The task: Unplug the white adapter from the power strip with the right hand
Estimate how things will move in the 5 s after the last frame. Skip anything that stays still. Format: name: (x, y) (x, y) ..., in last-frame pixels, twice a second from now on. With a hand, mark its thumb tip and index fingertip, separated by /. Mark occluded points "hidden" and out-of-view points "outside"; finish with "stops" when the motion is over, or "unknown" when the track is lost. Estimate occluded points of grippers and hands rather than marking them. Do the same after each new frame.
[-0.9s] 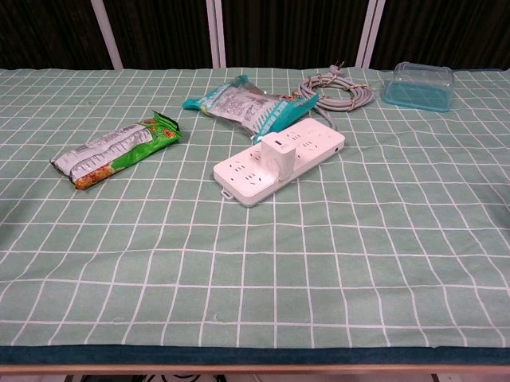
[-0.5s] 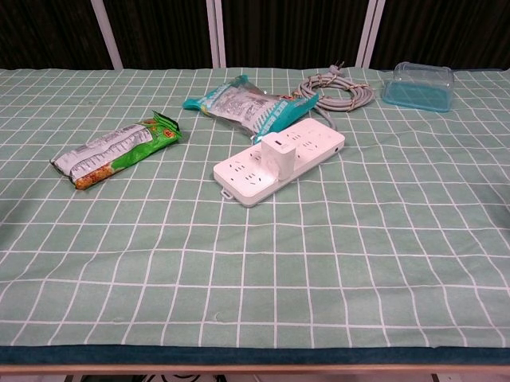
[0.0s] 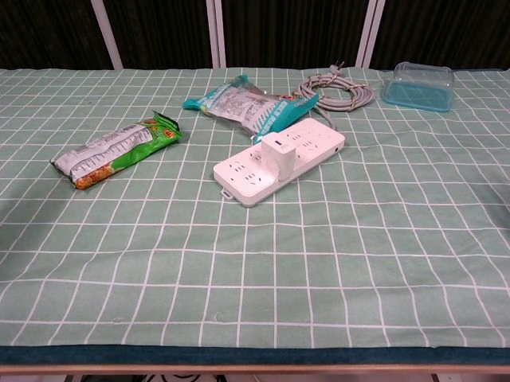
white adapter: (278, 156) (278, 156) (278, 156) (278, 156) (283, 155) (285, 154) (287, 154) stops
white power strip: (279, 162) (279, 162) (279, 162) (279, 162) (283, 161) (285, 160) (287, 160) stops
left hand: outside (41, 142)/(95, 92) (158, 170)/(203, 136) (201, 199)/(239, 173) (211, 202)/(248, 177) (215, 204)/(251, 180) (218, 206)/(254, 181) stops
right hand: outside outside outside (496, 126)/(456, 29) (428, 136)/(379, 50) (384, 155)/(335, 87) (357, 174)/(315, 119) (329, 177)/(291, 126) (312, 176)/(277, 128) (304, 180)/(274, 134) (300, 177)/(274, 134)

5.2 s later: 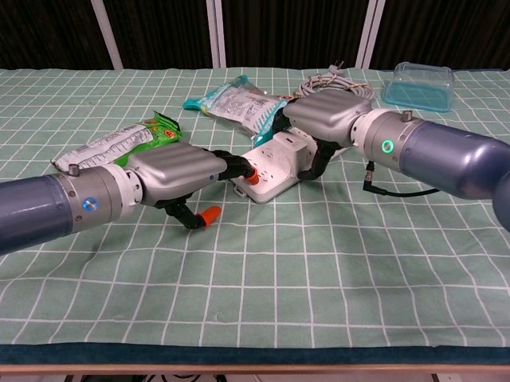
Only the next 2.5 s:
white adapter: (290, 154) (290, 154) (285, 137) (291, 115) (349, 83) (411, 154)
left hand: (221, 208)/(257, 183) (221, 209)/(257, 184) (220, 213)/(256, 185) (216, 206)/(252, 179) (180, 115)/(214, 76) (43, 125)/(67, 47)
right hand: (298, 176)/(275, 134) (298, 177)/(274, 135) (294, 159)/(271, 116) (300, 140)/(276, 93) (354, 111)/(333, 57) (424, 153)/(390, 84)

